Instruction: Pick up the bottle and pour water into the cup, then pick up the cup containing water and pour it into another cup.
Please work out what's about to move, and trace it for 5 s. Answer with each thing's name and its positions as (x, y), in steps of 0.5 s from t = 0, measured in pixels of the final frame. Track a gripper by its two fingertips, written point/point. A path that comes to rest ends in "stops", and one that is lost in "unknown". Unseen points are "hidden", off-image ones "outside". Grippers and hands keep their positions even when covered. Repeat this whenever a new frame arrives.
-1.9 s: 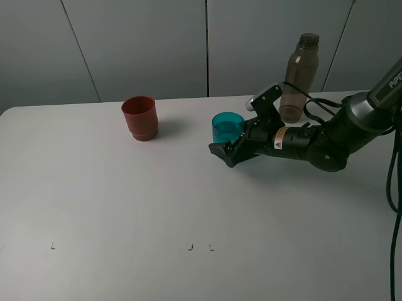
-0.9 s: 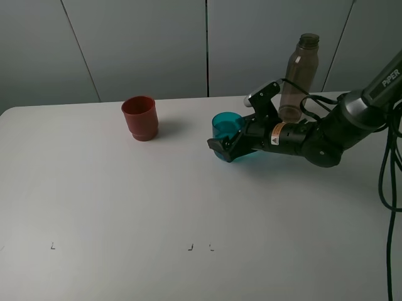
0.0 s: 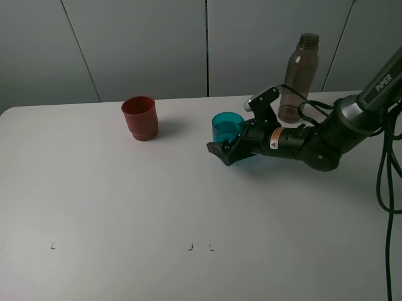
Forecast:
teal translucent cup: (227, 137) (227, 137) (227, 137) (229, 135) (229, 135) (227, 124) (225, 112) (208, 95) (191, 78) (174, 61) (165, 64)
black robot gripper: (207, 145)/(228, 127) (205, 142)/(226, 124) (204, 141)/(225, 124) (208, 139)/(224, 127) (209, 139)/(224, 127) (207, 127)/(222, 116) (205, 115)/(220, 105) (188, 98)/(203, 89) (172, 82)/(186, 73) (155, 65)/(169, 56) (147, 70)/(161, 57)

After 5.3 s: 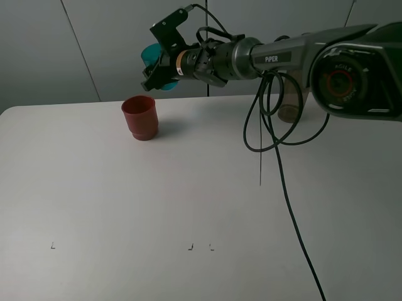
teal translucent cup: (160, 66) (159, 66) (158, 65) (157, 66) (155, 67) (155, 66) (155, 65) (155, 64) stops
black robot gripper: (143, 74)/(157, 58) (144, 74)/(157, 57) (144, 74)/(156, 55) (142, 76)/(155, 56) (142, 78)/(153, 55) (144, 80)/(152, 54) (147, 81)/(150, 52) (149, 82)/(149, 51) (151, 82)/(148, 50) (152, 82)/(146, 51) (154, 82)/(144, 52)

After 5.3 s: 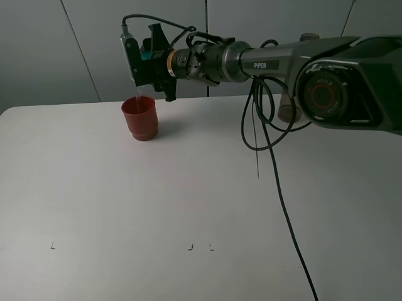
teal translucent cup: (152, 61) (148, 62) (147, 60) (144, 62) (143, 63) (146, 57) (152, 37) (166, 43) (183, 69) (210, 95) (237, 122)
black robot gripper: (155, 82)/(143, 52) (153, 81)/(138, 53) (153, 77)/(136, 52) (154, 75)/(132, 55) (154, 74)/(130, 56) (153, 73)/(135, 48) (141, 52)/(150, 27) (146, 47)/(164, 35) (163, 73)/(180, 63) (189, 99)/(209, 88) (216, 125)/(237, 113)

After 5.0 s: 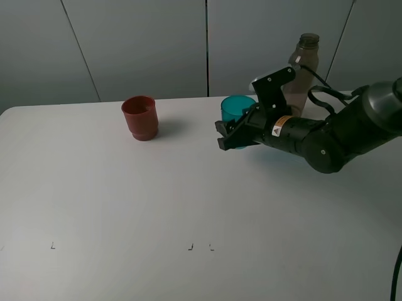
teal translucent cup: (237, 122) (247, 127) (245, 133) (247, 140) stops
black robot gripper: (216, 125)/(237, 113) (225, 130)/(247, 118) (223, 135)/(245, 122) (225, 141)/(247, 128) (225, 141)/(251, 126) (226, 142)/(255, 124) (240, 141)/(275, 121) (291, 114)/(323, 101) outside outside outside

